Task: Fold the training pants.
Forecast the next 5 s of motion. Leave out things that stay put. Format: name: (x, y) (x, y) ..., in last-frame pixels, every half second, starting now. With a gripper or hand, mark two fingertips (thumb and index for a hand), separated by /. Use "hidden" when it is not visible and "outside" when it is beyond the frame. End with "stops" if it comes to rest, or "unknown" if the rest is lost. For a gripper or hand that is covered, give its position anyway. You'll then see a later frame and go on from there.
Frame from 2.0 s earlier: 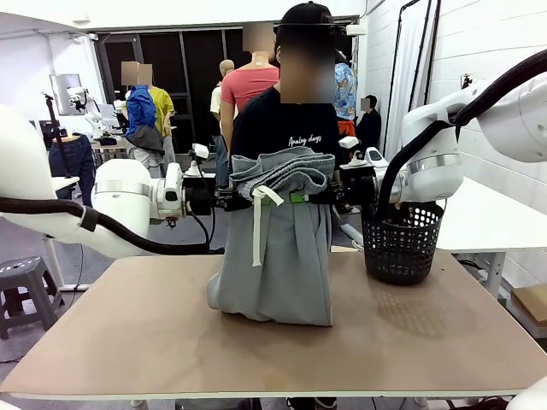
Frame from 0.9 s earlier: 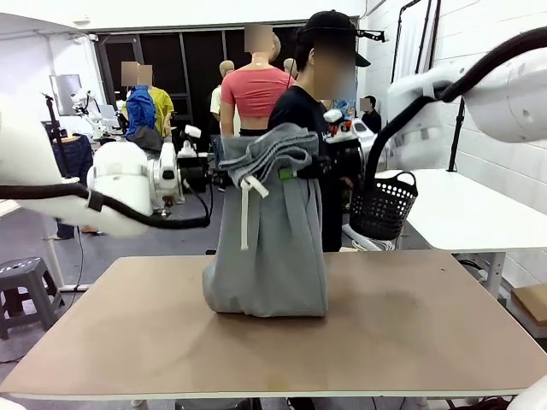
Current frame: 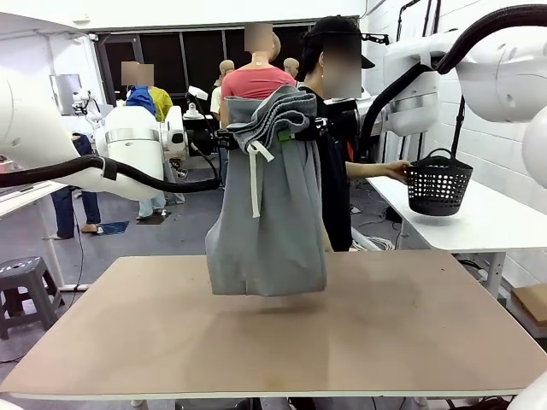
gray training pants: (268, 195) (267, 194) (266, 195) (266, 208) (266, 223) (266, 233) (265, 238) (266, 252) (264, 273) (264, 280) (264, 282)
black perforated basket: (438, 185) (443, 191) stops
hand on the left: outside outside outside (339, 265)/(335, 276) (344, 263)/(341, 274) (349, 261)/(346, 272) outside outside outside outside outside
hand on the right: (411, 163)/(419, 174) (417, 169)/(421, 179) (410, 175)/(413, 183) outside outside outside outside outside outside outside outside
robot's left gripper: (264, 136)/(263, 135) (262, 145)/(262, 145) (264, 137)/(263, 136) (262, 165)/(261, 165) (260, 179)/(260, 179) (259, 205)/(258, 205) (258, 207)/(258, 208) (257, 226)/(257, 226) (255, 259)/(255, 261) (254, 267)/(254, 269) (255, 267)/(255, 269)
robot's right gripper: (278, 135)/(278, 136) (277, 145)/(277, 145) (276, 136)/(276, 137) (272, 165)/(272, 165) (273, 177)/(273, 177) (274, 207)/(275, 206) (275, 208)/(275, 207) (277, 226)/(277, 225) (278, 259)/(279, 258) (276, 267)/(276, 265) (276, 268)/(277, 266)

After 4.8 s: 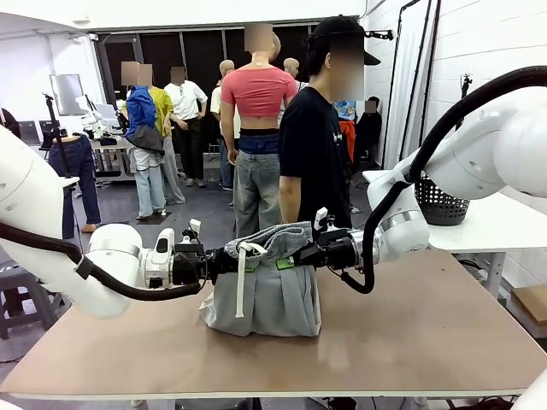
robot's left gripper: (254, 268)/(254, 270) (257, 264)/(256, 266) (257, 267)/(257, 270) (259, 268)/(258, 270) (258, 257)/(257, 259) (259, 262)/(258, 264) (260, 268)/(259, 270) (259, 263)/(258, 265) (258, 263)/(257, 264) (259, 270)/(258, 272) (256, 275)/(255, 278)
robot's right gripper: (276, 267)/(276, 266) (277, 266)/(277, 264) (278, 268)/(277, 266) (277, 269)/(277, 267) (276, 256)/(276, 254) (276, 263)/(276, 260) (277, 268)/(277, 266) (276, 263)/(276, 261) (276, 263)/(276, 261) (278, 269)/(277, 267) (282, 273)/(280, 269)

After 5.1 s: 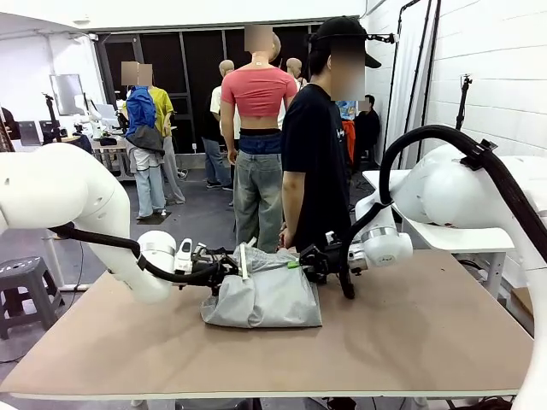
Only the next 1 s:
robot's left gripper: (251, 276)/(250, 280) (240, 267)/(235, 282) (215, 248)/(207, 272)
robot's right gripper: (288, 274)/(286, 267) (303, 275)/(296, 257) (316, 264)/(307, 242)

